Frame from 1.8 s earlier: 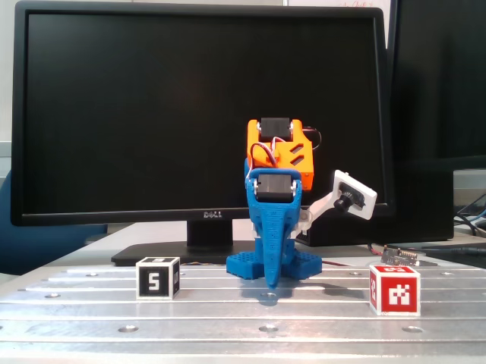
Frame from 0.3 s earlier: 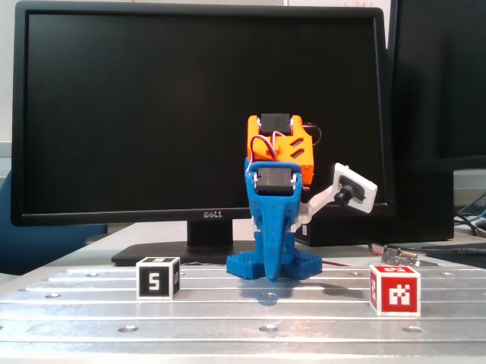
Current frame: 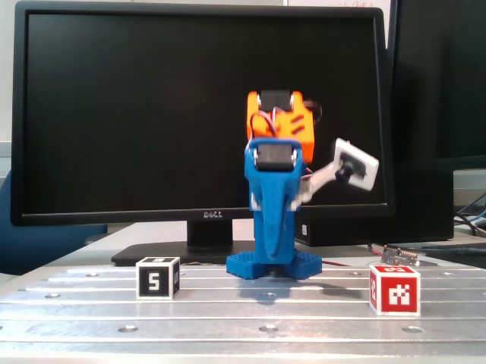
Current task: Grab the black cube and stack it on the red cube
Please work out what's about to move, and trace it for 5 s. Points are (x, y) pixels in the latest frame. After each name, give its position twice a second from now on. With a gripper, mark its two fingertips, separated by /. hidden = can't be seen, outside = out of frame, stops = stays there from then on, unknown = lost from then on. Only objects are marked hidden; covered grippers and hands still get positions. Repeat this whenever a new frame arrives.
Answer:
blue robot gripper: (272, 258)/(272, 256) (251, 213)/(254, 212) (210, 213)/(218, 215) (173, 222)/(181, 224) (138, 229)/(166, 231) (114, 236)/(169, 236) (126, 250)/(182, 249) (128, 254)/(185, 254) (122, 258)/(178, 258) (123, 265)/(182, 264) (128, 277)/(186, 275)

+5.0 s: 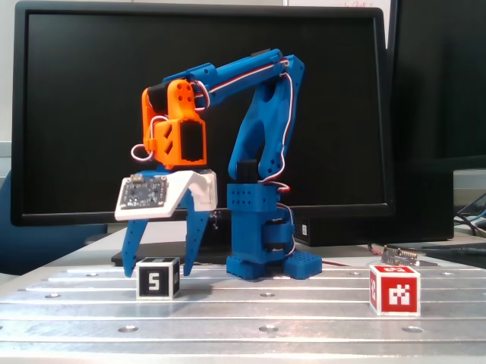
black cube with white markings: (158, 278) (158, 278) (159, 278) (162, 278) (161, 278) (161, 278) (162, 278) (162, 267) (168, 246) (215, 222) (298, 213)
blue robot gripper: (128, 277)/(186, 275) (128, 282)/(185, 282) (131, 287)/(184, 286) (140, 287)/(184, 286) (139, 287)/(184, 287) (138, 288)/(184, 287) (139, 288)/(184, 286) (139, 277)/(183, 276) (144, 257)/(189, 256) (189, 233)/(238, 231) (271, 226)/(320, 223)

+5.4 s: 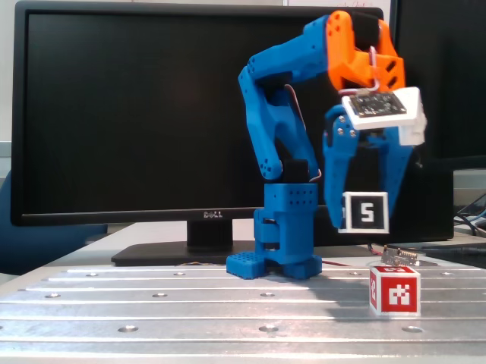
black cube with white markings: (364, 212) (384, 228) (394, 236) (396, 238) (395, 243) (396, 249) (396, 249) (392, 249) (389, 249) (387, 249) (385, 249)
blue robot gripper: (337, 227)/(384, 224) (356, 241)/(404, 237) (365, 248)/(414, 244) (368, 251)/(418, 246) (367, 256)/(417, 250) (367, 262)/(418, 257) (367, 263)/(418, 257) (356, 261)/(414, 256) (347, 259)/(413, 256) (339, 257)/(413, 256) (335, 254)/(413, 255)

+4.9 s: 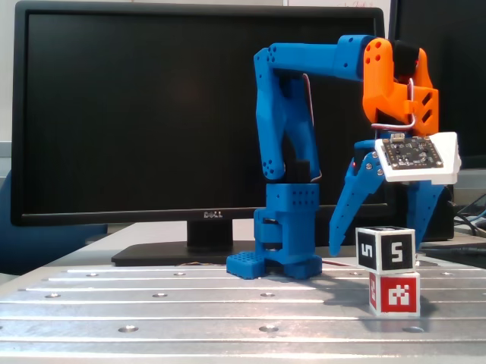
blue robot gripper: (333, 256)/(412, 256) (339, 249)/(418, 252) (342, 238)/(421, 241) (331, 216)/(408, 220) (319, 195)/(396, 198) (315, 193)/(362, 193) (316, 204)/(313, 199) (322, 206)/(316, 202) (310, 210)/(307, 207) (288, 214)/(287, 215) (274, 218)/(274, 221)

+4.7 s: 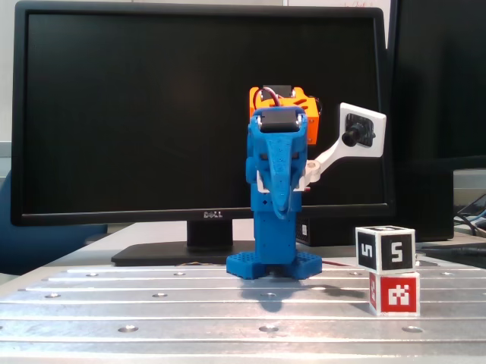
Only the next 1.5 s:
blue robot gripper: (281, 217)/(281, 219) (269, 218)/(270, 223) (269, 275)/(270, 275) (269, 281)/(270, 278)

